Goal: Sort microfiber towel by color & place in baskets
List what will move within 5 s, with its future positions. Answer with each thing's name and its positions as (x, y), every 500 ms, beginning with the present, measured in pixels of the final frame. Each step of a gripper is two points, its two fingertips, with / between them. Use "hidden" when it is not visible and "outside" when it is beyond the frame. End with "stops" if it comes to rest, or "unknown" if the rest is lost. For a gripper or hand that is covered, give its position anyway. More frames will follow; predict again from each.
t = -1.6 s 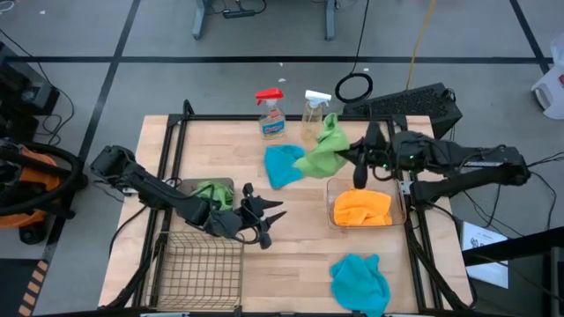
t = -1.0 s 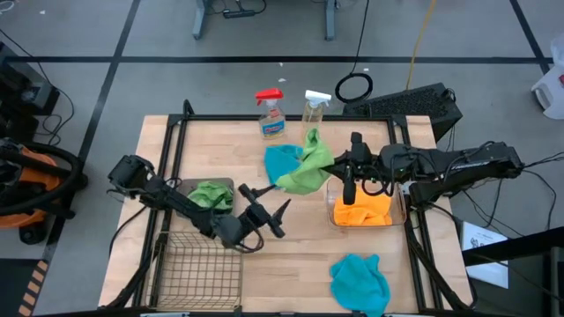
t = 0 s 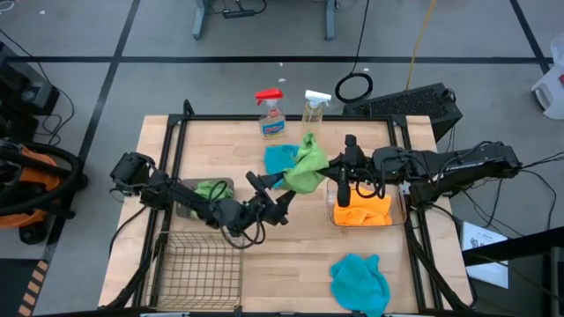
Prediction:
green microfiber towel: (306, 167) (307, 170) (307, 173) (306, 175) (308, 178) (310, 187) (310, 189) (287, 183) (255, 180) (226, 183) (210, 186)
robot's left gripper: (288, 173)/(298, 189) (295, 191)/(301, 200) (288, 184)/(299, 198) (288, 166)/(303, 183) (295, 178)/(304, 190) (311, 187)/(316, 203) (317, 199)/(317, 200) (290, 189)/(290, 189) (249, 179)/(249, 180) (212, 187)/(212, 187) (198, 190)/(197, 191)
robot's right gripper: (314, 168)/(314, 168) (314, 172)/(314, 171) (315, 172)/(315, 172) (312, 176)/(312, 176) (314, 184)/(314, 184) (316, 192)/(316, 192) (316, 196)/(316, 194) (319, 199)/(322, 184) (315, 204)/(319, 188) (301, 213)/(305, 198) (298, 215)/(302, 200)

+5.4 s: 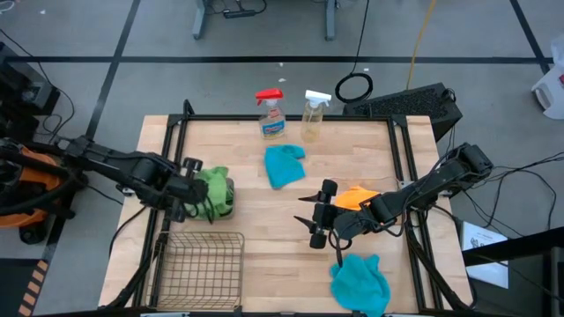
robot's left gripper: (199, 194)/(199, 194) (196, 195)/(195, 196) (199, 192)/(198, 193) (202, 190)/(200, 198) (193, 183)/(194, 198) (212, 179)/(212, 193) (215, 192)/(215, 194) (216, 195)/(216, 195) (213, 196)/(213, 196) (226, 196)/(226, 196) (216, 188)/(217, 195)

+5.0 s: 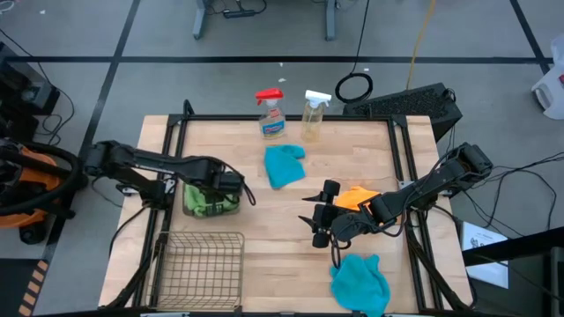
green microfiber towel: (211, 195) (214, 192) (215, 193) (218, 195) (217, 195) (216, 196) (216, 197) (216, 198) (217, 199) (220, 200) (223, 200)
robot's left gripper: (216, 188)/(217, 195) (203, 181)/(204, 185) (201, 194)/(201, 194) (200, 199)/(200, 199) (200, 193)/(200, 193) (232, 182)/(232, 182) (233, 192)/(234, 192) (224, 190)/(224, 191) (191, 186)/(191, 186) (197, 193)/(198, 193) (205, 193)/(205, 193)
robot's right gripper: (299, 215)/(303, 200) (299, 215)/(303, 200) (299, 215)/(303, 199) (299, 214)/(302, 199) (299, 214)/(303, 198) (299, 214)/(302, 198) (300, 214)/(303, 198) (300, 214)/(304, 198) (300, 211)/(304, 196) (298, 204)/(303, 190) (286, 180)/(292, 168)

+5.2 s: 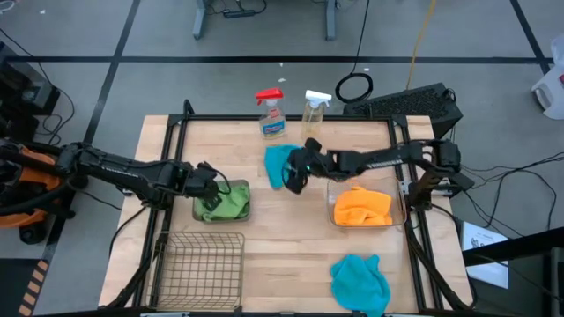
teal microfiber towel: (284, 165) (284, 165) (284, 165) (285, 168) (282, 177) (285, 191) (287, 199) (287, 206) (288, 214) (292, 220) (294, 214)
robot's left gripper: (212, 186)/(212, 186) (229, 179)/(229, 179) (233, 190)/(233, 190) (238, 191)/(238, 192) (240, 187)/(241, 187) (253, 179)/(256, 189) (271, 188)/(276, 207) (276, 196)/(279, 217) (282, 206)/(280, 228) (288, 211)/(287, 232) (297, 208)/(297, 218)
robot's right gripper: (285, 169)/(290, 159) (279, 161)/(285, 147) (280, 160)/(285, 150) (285, 157)/(285, 157) (280, 171)/(280, 171) (290, 184)/(290, 184) (292, 193)/(292, 193) (292, 206)/(292, 206) (295, 218)/(295, 218) (293, 215)/(293, 215) (292, 210)/(292, 210)

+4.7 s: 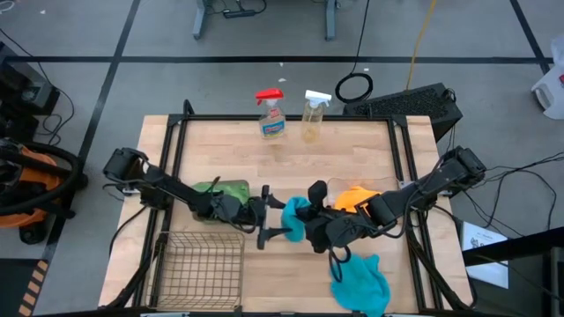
teal microfiber towel: (295, 218) (294, 211) (267, 211) (231, 233) (212, 251) (202, 265) (207, 268) (213, 271) stops
robot's left gripper: (293, 209)/(292, 230) (295, 210)/(295, 211) (264, 206)/(264, 206) (223, 231)/(223, 231) (203, 267)/(203, 268) (195, 265)/(195, 267) (201, 266)/(201, 268) (212, 266)/(212, 273) (216, 275)/(215, 286) (225, 272)/(225, 273) (219, 266)/(219, 267)
robot's right gripper: (292, 211)/(292, 211) (293, 211)/(293, 210) (299, 216)/(300, 203) (300, 227)/(302, 212) (295, 236)/(297, 223) (291, 240)/(293, 228) (291, 241)/(293, 229) (291, 242)/(293, 229) (292, 241)/(294, 229) (303, 256)/(304, 243) (335, 279)/(336, 267)

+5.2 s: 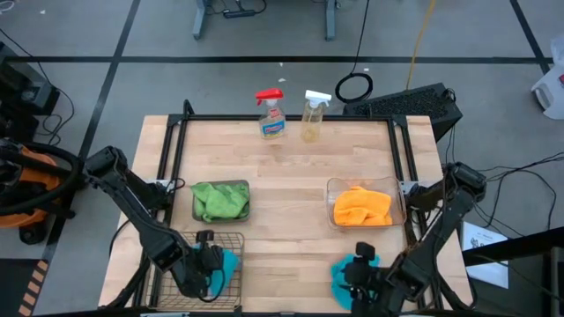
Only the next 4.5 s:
teal microfiber towel: (360, 284) (360, 284) (360, 284) (361, 284) (363, 284) (364, 284) (360, 282) (353, 280) (341, 278) (328, 262)
robot's left gripper: (219, 268)/(219, 268) (217, 269)/(215, 279) (228, 261)/(228, 270) (224, 266)/(224, 272) (223, 264)/(221, 270) (223, 262)/(222, 269) (240, 255)/(238, 262) (252, 253)/(251, 260) (263, 249)/(262, 256) (273, 246)/(272, 256)
robot's right gripper: (339, 285)/(341, 272) (341, 286)/(342, 273) (344, 284)/(346, 271) (356, 287)/(359, 276) (368, 292)/(372, 280) (377, 287)/(385, 269) (370, 283)/(378, 267) (366, 273)/(367, 272) (352, 270)/(352, 269) (337, 261)/(337, 261)

